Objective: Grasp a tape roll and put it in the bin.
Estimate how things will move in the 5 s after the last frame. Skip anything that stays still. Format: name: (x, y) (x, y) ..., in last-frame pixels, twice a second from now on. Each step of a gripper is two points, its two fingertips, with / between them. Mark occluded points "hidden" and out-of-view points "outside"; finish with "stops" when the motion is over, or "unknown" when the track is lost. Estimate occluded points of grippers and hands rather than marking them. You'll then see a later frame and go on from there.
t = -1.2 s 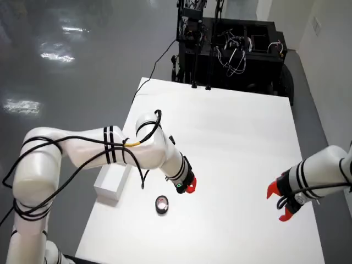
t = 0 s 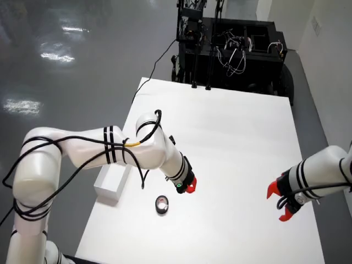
gripper: (190, 191)/(190, 191) (190, 191)/(190, 191) (190, 190)/(190, 191) (188, 181)/(179, 194) (177, 168)/(166, 188) (172, 173)/(163, 191) (165, 187)/(158, 204) (162, 193)/(155, 210) (163, 195)/(155, 214) (168, 197)/(161, 216) (170, 200)/(163, 218)

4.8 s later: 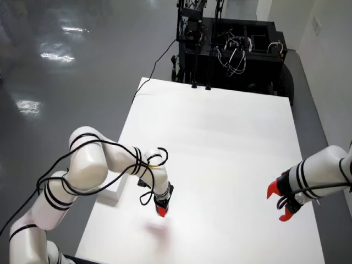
black tape roll: (162, 205) (162, 205) (162, 205) (162, 205) (162, 205) (162, 204) (161, 203) (159, 202) (159, 194) (153, 171) (140, 153)
gripper: (171, 200)/(164, 218) (169, 200)/(162, 217) (166, 203)/(161, 215) (164, 205)/(160, 215) (163, 208)/(160, 215) (163, 209)/(160, 215) (160, 213)/(160, 213) (159, 211)/(159, 212) (159, 203)/(158, 203) (153, 181)/(153, 181) (139, 160)/(139, 161)

